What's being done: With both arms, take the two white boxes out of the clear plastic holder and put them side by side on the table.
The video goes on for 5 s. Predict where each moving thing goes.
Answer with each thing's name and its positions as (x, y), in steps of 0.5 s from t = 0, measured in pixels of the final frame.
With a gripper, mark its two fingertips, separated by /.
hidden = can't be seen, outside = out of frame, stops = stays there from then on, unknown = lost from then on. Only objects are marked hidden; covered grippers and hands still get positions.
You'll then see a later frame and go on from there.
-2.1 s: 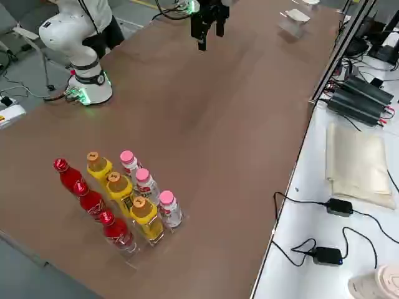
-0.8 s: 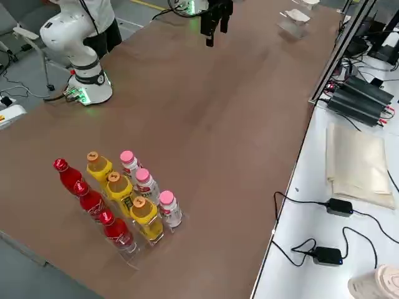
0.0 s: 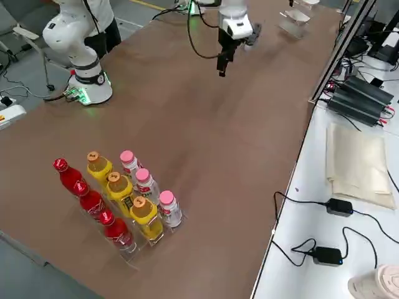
white box: (297, 17) (297, 17) (297, 17) (297, 17) (296, 18) (295, 18) (279, 26) (262, 37) (246, 50) (231, 62) (225, 68)
robot's left gripper: (291, 3)/outside (284, 16)/(294, 11) (284, 18)/(294, 13) (287, 20)/(293, 17) (293, 17)/(293, 17) (287, 17)/(288, 17) (273, 24)/(273, 24) (245, 41)/(245, 41) (225, 62)/(225, 62) (223, 67)/(224, 66) (227, 63)/(234, 59)
robot's right gripper: (222, 75)/(230, 61) (220, 77)/(226, 64) (224, 82)/(229, 69) (224, 83)/(229, 70) (224, 83)/(229, 70) (224, 83)/(229, 70) (224, 83)/(229, 70) (224, 85)/(229, 71) (224, 98)/(228, 84) stops

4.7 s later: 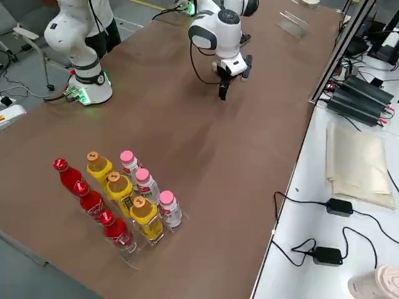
white box: (224, 67) (225, 68) (226, 69) (227, 69) (228, 70) (229, 70) (230, 70) (231, 71) (236, 74) (246, 77) (255, 79)
white box: (310, 2) (310, 2) (310, 2) (310, 2) (310, 2) (310, 2) (310, 2) (310, 2) (309, 3) (302, 4) (296, 6)
robot's left gripper: (225, 67)/(228, 65) (238, 53)/(244, 47) (273, 25)/(278, 16) (294, 6)/outside outside outside (301, 5)/outside (302, 4)/outside (305, 2)/(305, 2) (303, 1)/(303, 1) (289, 5)/(290, 5)
robot's right gripper: (224, 99)/(227, 84) (225, 97)/(229, 82) (226, 84)/(231, 71) (221, 77)/(230, 66) (219, 77)/(228, 66) (218, 78)/(226, 69) (220, 76)/(224, 72) (222, 74)/(222, 74) (227, 76)/(228, 76) (235, 76)/(235, 76) (243, 77)/(244, 77)

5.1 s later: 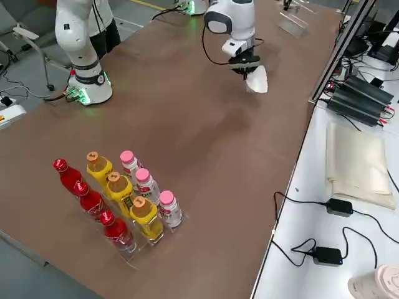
white box: (257, 80) (262, 92) (266, 100) (267, 101) (266, 103) (266, 105) stops
white box: (294, 6) hidden hidden hidden hidden (226, 65) stops
robot's left gripper: (285, 8)/(286, 8) (262, 28)/(262, 28) (235, 49)/(235, 49) (228, 59)/(228, 58) (227, 62)/(230, 60) (245, 47)/(248, 42) (275, 18)/(275, 11) outside outside outside outside
robot's right gripper: (245, 78)/(246, 78) (250, 94)/(251, 94) (256, 95)/(257, 95) (259, 99)/(259, 99) (258, 102)/(258, 102) (257, 103)/(258, 103) (257, 103)/(259, 103) (254, 102)/(263, 102) (253, 100)/(268, 100) (250, 95)/(267, 95) (245, 86)/(262, 83)

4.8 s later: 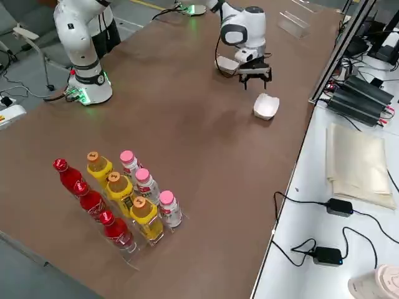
white box: (226, 65) (226, 65) (226, 65) (226, 65) (227, 65) (227, 66) (229, 66) (232, 63) (234, 61) (237, 60) (243, 68)
robot's right gripper: (247, 88)/(264, 87) (244, 82)/(258, 75) (234, 71)/(243, 63) (232, 75)/(238, 66) (227, 73)/(234, 62) (221, 74)/(228, 64) (220, 73)/(227, 63) (222, 71)/(227, 65) (226, 65)/(226, 65) (230, 59)/(230, 58) (234, 70)/(234, 69)

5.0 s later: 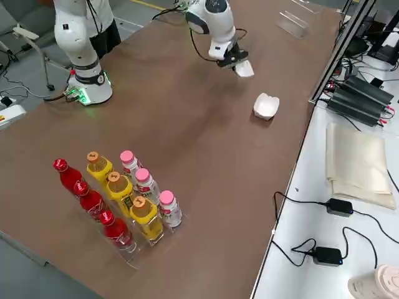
white box: (243, 68) (247, 88) (251, 108) (254, 125) (255, 126) stops
robot's right gripper: (234, 70)/(234, 69) (237, 100)/(237, 100) (242, 122)/(243, 122) (248, 121)/(248, 121) (249, 124)/(250, 124) (250, 125)/(251, 125) (250, 125)/(251, 125) (250, 123)/(251, 123) (248, 125)/(253, 125) (244, 124)/(255, 126) (244, 118)/(256, 121)

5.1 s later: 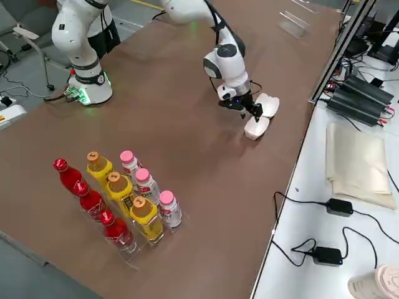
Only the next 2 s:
robot's right gripper: (244, 117)/(257, 120) (235, 104)/(256, 104) (226, 98)/(243, 88) (230, 82)/(242, 68) (219, 74)/(230, 60)

